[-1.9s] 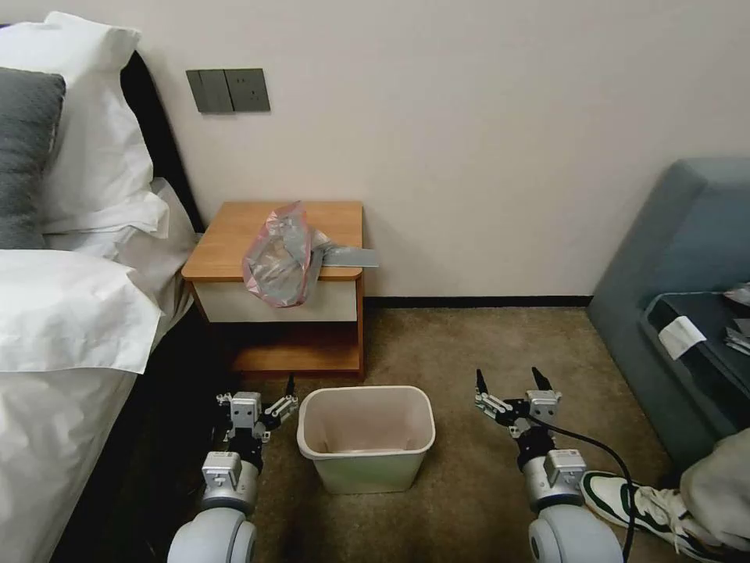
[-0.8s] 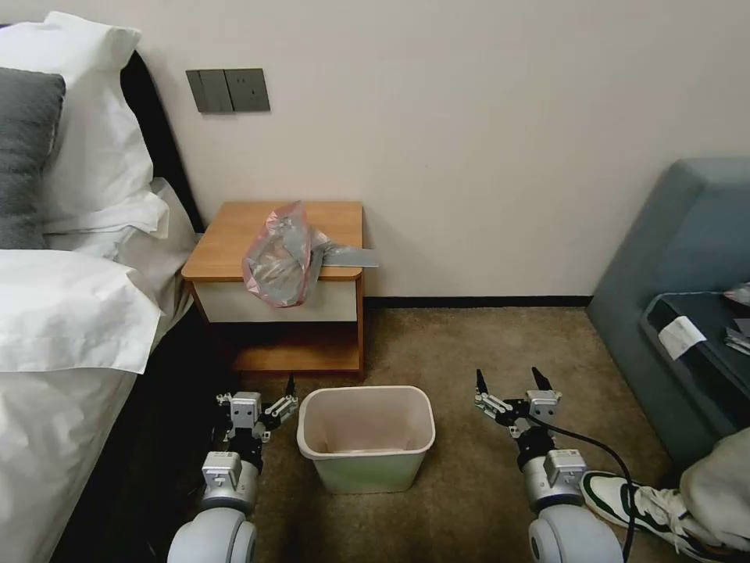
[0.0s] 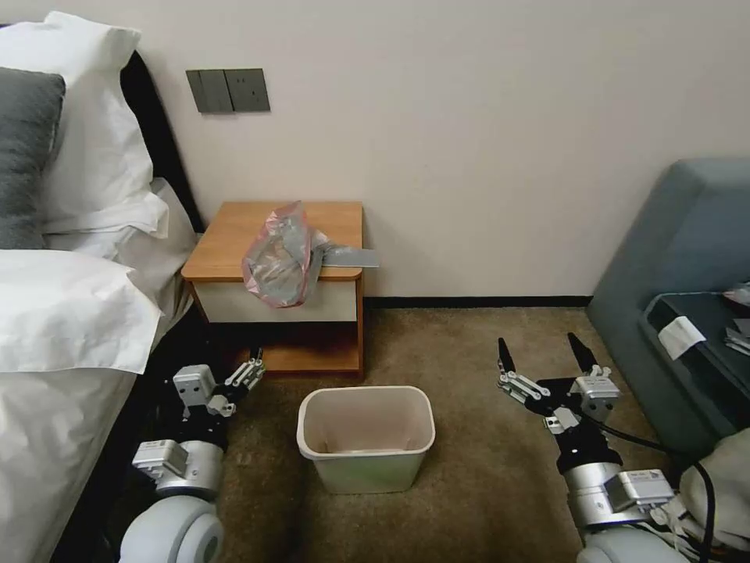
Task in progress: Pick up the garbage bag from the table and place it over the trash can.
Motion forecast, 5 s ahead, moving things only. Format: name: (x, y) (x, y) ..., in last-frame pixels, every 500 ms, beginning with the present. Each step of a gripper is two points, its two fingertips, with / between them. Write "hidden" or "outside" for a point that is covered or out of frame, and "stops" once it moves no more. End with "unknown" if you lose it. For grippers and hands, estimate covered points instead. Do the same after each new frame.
gray garbage bag with pink rim: (294, 255) (294, 255) (294, 255) (294, 255) (294, 255) (294, 255) (294, 255) (297, 257) (300, 260) (304, 263) (314, 314)
robot's left gripper: (208, 338)/(258, 331) (213, 344)/(263, 337) (213, 351)/(262, 345) (201, 359)/(251, 351) (196, 365)/(246, 357) (196, 368)/(245, 359) (194, 370)/(244, 360) (190, 372)/(241, 362) (190, 373)/(240, 362) (186, 378)/(236, 366) (183, 375)/(232, 362)
robot's right gripper: (567, 336)/(500, 341) (538, 334)/(482, 336) (493, 305)/(448, 303) (422, 278)/(386, 272) (391, 260)/(363, 242) (382, 266)/(356, 246) (374, 265)/(349, 244) (365, 257)/(355, 249) (363, 249)/(363, 249) (371, 249)/(371, 249) (378, 280)/(377, 280)

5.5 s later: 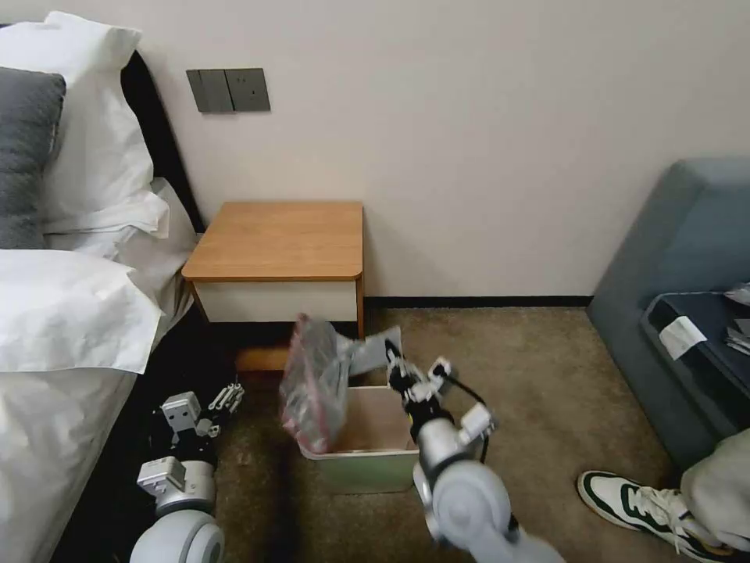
gray garbage bag with pink rim: (325, 378) (325, 391) (323, 403) (320, 414) (321, 423) (330, 420) (322, 421) (324, 421) (319, 423) (320, 425) (324, 426)
robot's left gripper: (184, 373)/(233, 360) (188, 371)/(237, 358) (189, 371)/(238, 359) (191, 370)/(240, 358) (197, 370)/(245, 358) (227, 362)/(278, 356) (252, 330)/(309, 331) (297, 383)/(345, 381) (272, 409)/(321, 403) (271, 416)/(320, 409) (279, 421)/(324, 414)
robot's right gripper: (387, 347)/(387, 347) (391, 378)/(391, 378) (376, 385)/(376, 385) (384, 400)/(383, 400) (414, 409)/(389, 404) (447, 379)/(400, 379) (446, 378)/(398, 377) (448, 381)/(401, 381) (452, 386)/(405, 386) (459, 391)/(412, 390) (462, 395)/(415, 394)

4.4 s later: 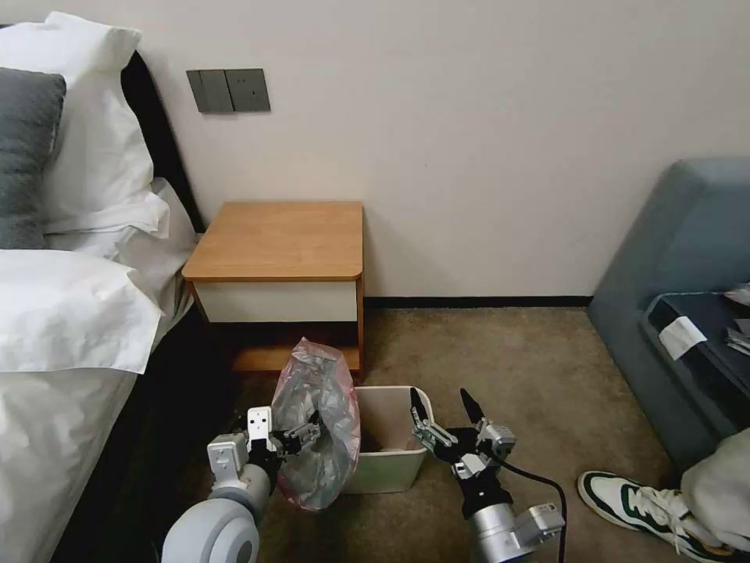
gray garbage bag with pink rim: (319, 425) (325, 426) (321, 427) (317, 428) (311, 414) (304, 390) (300, 379) (298, 376) (300, 376) (307, 376) (323, 372)
pale green trash can: (366, 438) (366, 438) (363, 438) (360, 438) (355, 422) (348, 397) (345, 385) (343, 382) (341, 381) (344, 380) (346, 377)
robot's left gripper: (269, 415)/(318, 409) (279, 420)/(325, 413) (279, 422)/(319, 414) (297, 413)/(310, 411) (287, 405)/(291, 405) (279, 363)/(283, 364) (278, 352)/(282, 352) stops
robot's right gripper: (459, 391)/(412, 390) (461, 395)/(413, 394) (462, 395)/(413, 395) (458, 398)/(409, 399) (457, 385)/(406, 389) (374, 360)/(325, 381) (335, 365)/(287, 376) (330, 363)/(288, 372) (317, 360)/(299, 364) (315, 351)/(315, 351) (358, 318)/(358, 318)

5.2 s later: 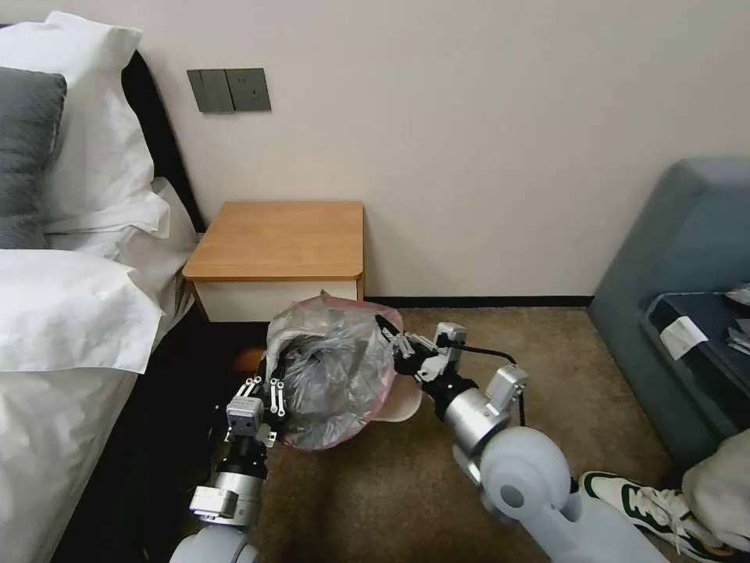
gray garbage bag with pink rim: (332, 369) (350, 372) (356, 367) (341, 354) (331, 351) (338, 351) stops
pale green trash can: (347, 376) (352, 372) (350, 367) (341, 353) (330, 350) (335, 351) stops
robot's left gripper: (276, 345)/(280, 345) (279, 341)/(283, 341) (276, 338)/(280, 338) (267, 336)/(271, 335) (253, 343)/(256, 342) (263, 333)/(266, 332) (266, 335)/(270, 335) (264, 333)/(268, 333) (265, 334)/(269, 333) (264, 332)/(268, 331) (258, 333)/(261, 332)
robot's right gripper: (376, 320)/(376, 320) (421, 324)/(421, 324) (441, 337)/(440, 337) (453, 354)/(427, 365) (472, 342)/(421, 358) (404, 379)/(367, 366) (389, 384)/(353, 370) (404, 380)/(367, 365) (397, 375)/(368, 364) (385, 367)/(378, 365) (379, 372)/(379, 372)

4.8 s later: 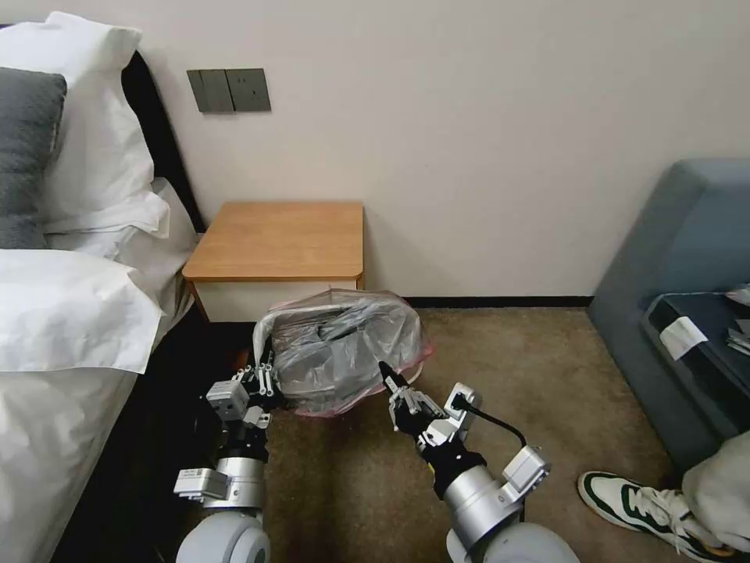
gray garbage bag with pink rim: (340, 351) (343, 347) (345, 343) (354, 340) (341, 343) (341, 347) (343, 348) (346, 347) (349, 349) (353, 346) (363, 342)
pale green trash can: (339, 351) (339, 347) (340, 344) (346, 341) (334, 343) (335, 348) (338, 349) (340, 348) (343, 349) (350, 348) (362, 344)
robot's left gripper: (263, 333)/(267, 332) (251, 336)/(255, 335) (266, 341)/(269, 339) (275, 345)/(278, 343) (262, 344)/(265, 343) (265, 342)/(268, 340) (267, 344)/(270, 343) (270, 345)/(273, 343) (271, 343)/(274, 342) (275, 340)/(278, 339) (287, 332)/(290, 331)
robot's right gripper: (381, 367)/(381, 367) (391, 373)/(391, 373) (411, 365)/(410, 365) (434, 352)/(434, 352) (437, 370)/(412, 381) (470, 313)/(414, 341) (462, 293)/(411, 323) (456, 290)/(412, 313) (444, 290)/(422, 301) (428, 301)/(427, 301) (438, 292)/(438, 292)

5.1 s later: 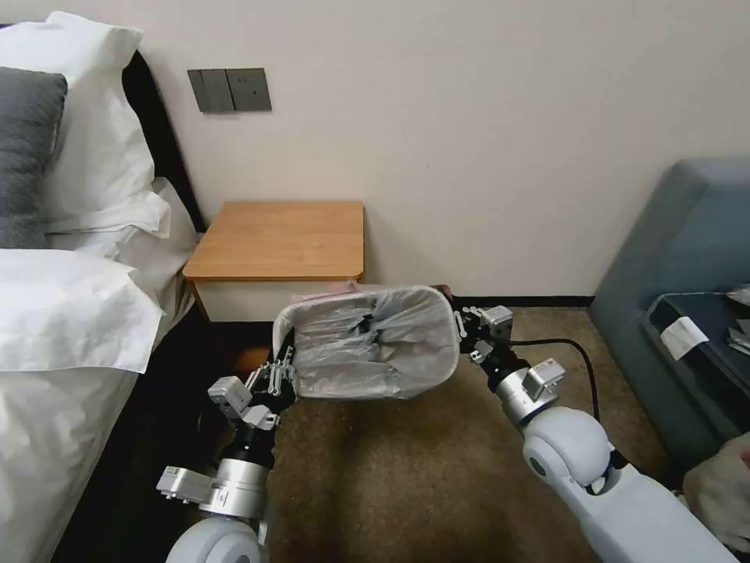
gray garbage bag with pink rim: (366, 341) (359, 335) (353, 333) (349, 350) (345, 366) (342, 369) (340, 372) (339, 372) (350, 396) (362, 420) (367, 431)
pale green trash can: (366, 342) (358, 336) (352, 334) (349, 351) (345, 367) (342, 371) (340, 373) (339, 373) (350, 400) (361, 427) (366, 438)
robot's left gripper: (288, 328)/(291, 327) (288, 324)/(290, 324) (272, 326)/(275, 325) (266, 346)/(270, 345) (278, 341)/(282, 341) (277, 340)/(282, 340) (278, 342)/(282, 342) (275, 345)/(279, 345) (276, 374)/(279, 374) (298, 398)/(301, 397) (306, 416)/(309, 415)
robot's right gripper: (441, 293)/(441, 293) (450, 294)/(450, 294) (457, 307)/(440, 315) (467, 275)/(411, 312) (383, 308)/(368, 340) (347, 357)/(347, 358) (325, 374)/(324, 374) (314, 374)/(314, 374) (364, 305)/(363, 306) (450, 258)/(421, 271) (471, 281)/(421, 295)

